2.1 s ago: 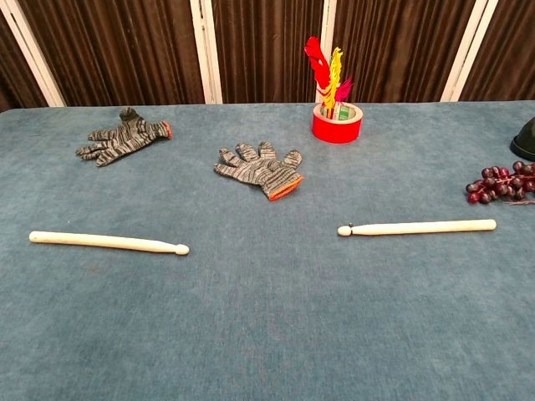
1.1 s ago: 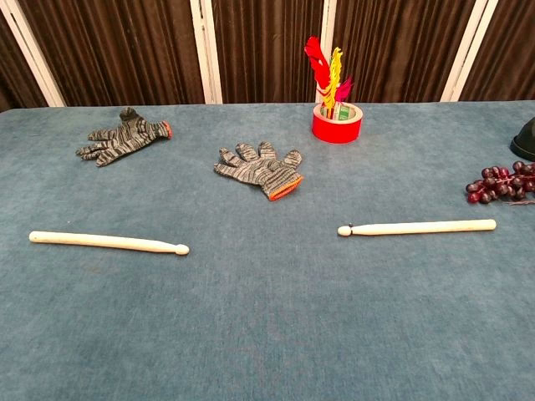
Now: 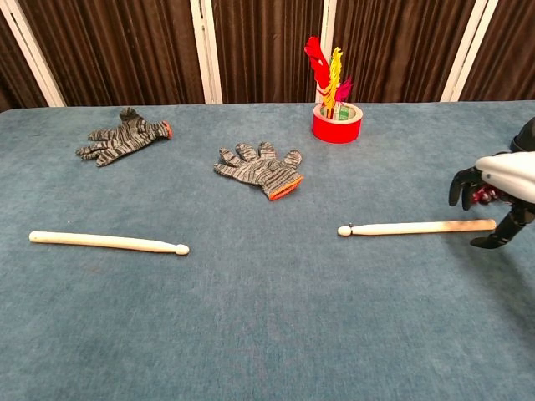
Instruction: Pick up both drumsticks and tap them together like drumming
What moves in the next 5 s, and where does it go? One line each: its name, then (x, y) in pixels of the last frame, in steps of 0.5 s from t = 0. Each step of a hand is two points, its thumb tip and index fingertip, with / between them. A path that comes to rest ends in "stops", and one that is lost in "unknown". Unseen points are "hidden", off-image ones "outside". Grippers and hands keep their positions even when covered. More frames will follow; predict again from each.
wooden drumstick with black band: (417, 227) (417, 227) (417, 227) (417, 227) (417, 227) (417, 230) (415, 228) (414, 226) (413, 223) (408, 219) (403, 195)
right robot hand: (471, 242)/(466, 209) (459, 231)/(463, 212) (471, 232)/(476, 216) (470, 233)/(476, 220) (466, 234)/(474, 221) (466, 233)/(475, 221) (461, 234)/(471, 223) (460, 233)/(471, 221) (460, 232)/(471, 221) (453, 230)/(466, 219) (447, 211)/(464, 202)

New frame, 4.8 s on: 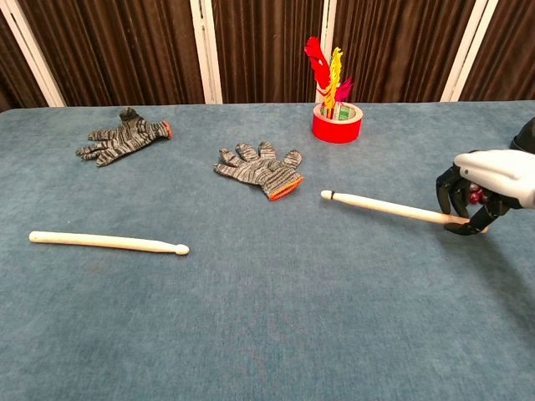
wooden drumstick with black band: (405, 211) (400, 170) (430, 103) (447, 59) (442, 54) (445, 57) (447, 63) (443, 66) (445, 68) (442, 76) (443, 79)
left robot hand: outside outside outside (0, 196)/(10, 147) (15, 222)/(35, 182) (37, 236)/(51, 210) (40, 239)/(44, 222) (47, 242)/(51, 226) (53, 242)/(53, 228) (56, 244)/(54, 231) (59, 247)/(59, 236)
right robot hand: (446, 226)/(462, 217) (448, 189)/(466, 178) (480, 133)/(499, 123) (504, 96)/(523, 87) (500, 94)/(519, 85) (500, 97)/(521, 88) (502, 101)/(522, 93) (497, 104)/(518, 94) (498, 105)/(518, 97) (494, 111)/(514, 104) (495, 114)/(515, 106)

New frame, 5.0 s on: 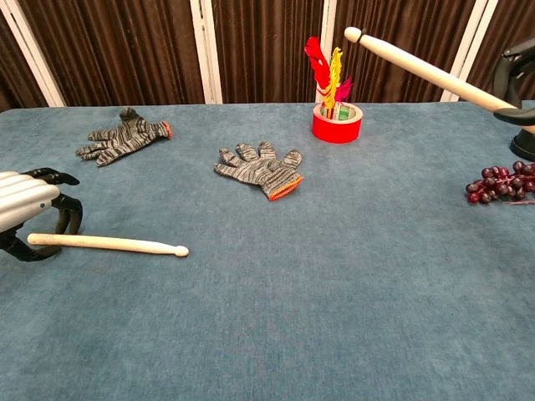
wooden drumstick with black band: (443, 79) (437, 84) (437, 88) (438, 86) (440, 84) (445, 82) (453, 72) (430, 54) (359, 55) (304, 80) (302, 63)
plain wooden drumstick: (108, 244) (106, 245) (102, 245) (99, 238) (104, 228) (113, 209) (133, 177) (166, 140) (179, 130) (180, 127) (192, 117)
left robot hand: (59, 247)/(59, 236) (57, 248)/(53, 236) (54, 246)/(48, 236) (51, 241)/(45, 229) (56, 234)/(48, 222) (64, 220)/(57, 208) (84, 198)/(77, 185) (117, 171)/(110, 161) (128, 164)/(121, 154) (130, 164)/(122, 153) (142, 160)/(136, 149)
right robot hand: (495, 114)/(515, 106) (488, 118)/(508, 110) (488, 119)/(508, 113) (489, 119)/(508, 111) (491, 117)/(510, 109) (495, 113)/(515, 106) (500, 104)/(520, 97) (476, 89)/(494, 81) (407, 94)/(423, 85) (355, 118)/(371, 110) (352, 101)/(368, 93)

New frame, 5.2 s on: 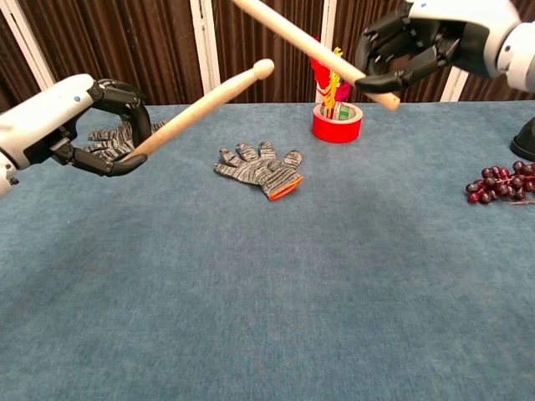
wooden drumstick with black band: (308, 44) (308, 40) (307, 36) (311, 36) (312, 35) (312, 45) (357, 63) (422, 113) (454, 175) (452, 214) (464, 250)
plain wooden drumstick: (196, 113) (203, 72) (222, 55) (241, 52) (252, 49) (254, 44) (216, 41) (130, 60) (70, 132) (91, 209) (106, 232)
left robot hand: (145, 157)/(140, 146) (154, 136)/(148, 126) (183, 125)/(175, 117) (209, 120)/(200, 113) (222, 116)/(213, 109) (225, 111)/(215, 104) (172, 110)/(164, 100) (75, 117)/(69, 100) (18, 158)/(13, 140) (40, 216)/(36, 203) (46, 231)/(57, 213)
right robot hand: (356, 84)/(373, 76) (356, 80)/(373, 73) (355, 77)/(372, 68) (359, 76)/(376, 68) (359, 74)/(376, 67) (360, 84)/(376, 75) (407, 99)/(423, 90) (485, 146)/(490, 132) (526, 202)/(526, 186) (512, 232)/(526, 219) (525, 253)/(523, 225)

